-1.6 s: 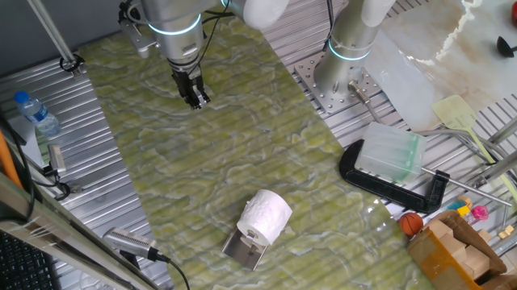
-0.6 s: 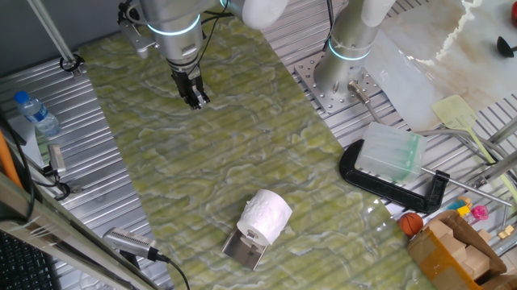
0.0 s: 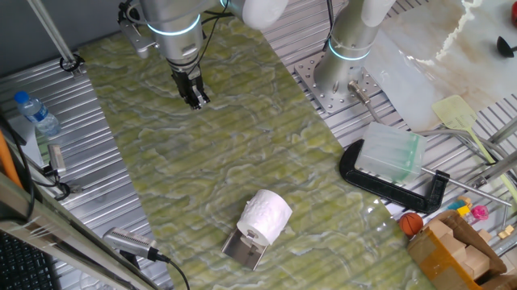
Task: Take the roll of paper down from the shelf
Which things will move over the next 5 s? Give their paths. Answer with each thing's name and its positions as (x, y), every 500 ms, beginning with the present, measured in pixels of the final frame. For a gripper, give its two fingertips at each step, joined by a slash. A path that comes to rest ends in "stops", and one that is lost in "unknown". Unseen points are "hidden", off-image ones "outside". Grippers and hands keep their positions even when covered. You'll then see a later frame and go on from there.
gripper: (196, 110)/(196, 110) (196, 110)/(196, 110) (196, 111)/(196, 111) (199, 118)/(199, 118) (203, 136)/(203, 136) (206, 147)/(206, 147) (204, 153)/(204, 153) (204, 153)/(204, 153) (204, 154)/(204, 154) (204, 153)/(204, 153) (209, 159)/(209, 159)

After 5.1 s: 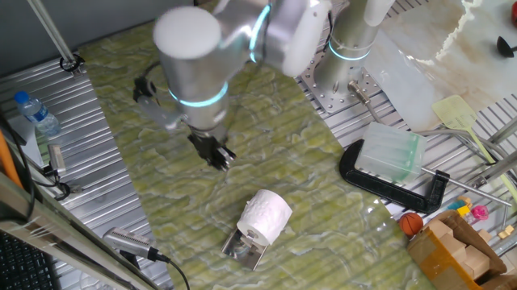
gripper: (214, 164)/(213, 163) (241, 176)/(230, 166) (253, 185)/(237, 169) (254, 183)/(237, 168) (254, 183)/(237, 168) (274, 197)/(251, 176) (290, 208)/(265, 187) (282, 209)/(257, 190) (273, 213)/(248, 195) (275, 217)/(250, 199) (283, 220)/(252, 198)

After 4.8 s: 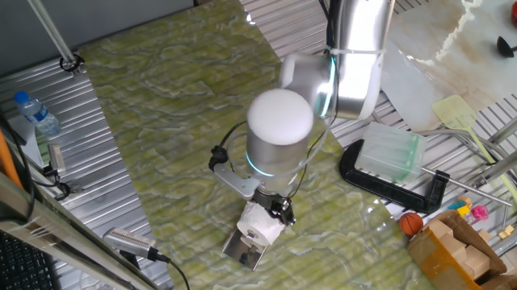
white toilet paper roll: (264, 217) (264, 217) (264, 217) (264, 217) (264, 217) (263, 219) (262, 220) (261, 221) (258, 225) (254, 228) (251, 231)
gripper: (282, 221)/(252, 198) (283, 222)/(252, 199) (284, 220)/(253, 198) (285, 219)/(255, 197) (283, 222)/(253, 200) (283, 225)/(253, 203) (283, 224)/(253, 202) (277, 222)/(256, 207) (272, 223)/(252, 208) (269, 226)/(250, 211) (266, 231)/(247, 215)

